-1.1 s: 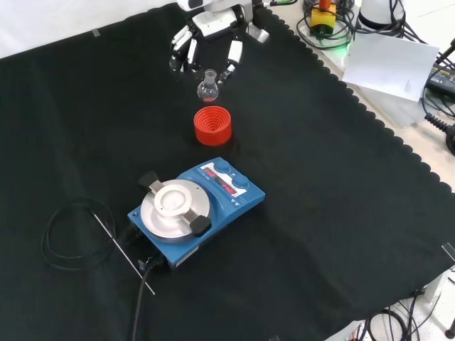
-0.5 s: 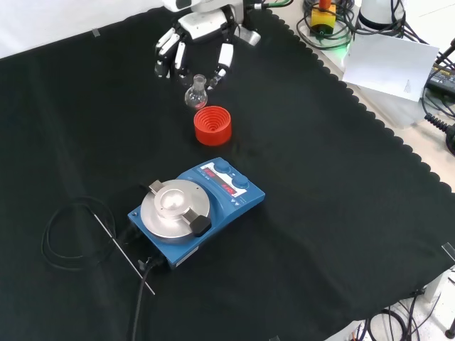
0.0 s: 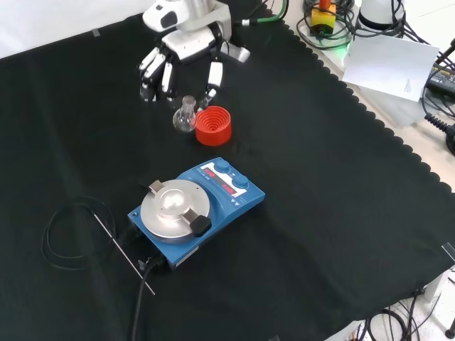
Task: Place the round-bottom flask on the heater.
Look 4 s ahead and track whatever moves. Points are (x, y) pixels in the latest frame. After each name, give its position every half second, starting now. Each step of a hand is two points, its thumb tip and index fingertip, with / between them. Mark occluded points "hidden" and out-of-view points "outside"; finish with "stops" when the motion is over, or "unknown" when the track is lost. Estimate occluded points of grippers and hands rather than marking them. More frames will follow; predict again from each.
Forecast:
clear round-bottom flask: (186, 116) (180, 143) (176, 167) (174, 181) (172, 191) (171, 193) stops
five-fingered robot hand: (198, 112)/(177, 107) (193, 137)/(171, 134) (189, 160)/(167, 158) (188, 173)/(165, 175) (186, 181)/(162, 183) (183, 181)/(159, 184) (184, 178)/(152, 182) (185, 175)/(145, 179) (186, 172)/(139, 178)

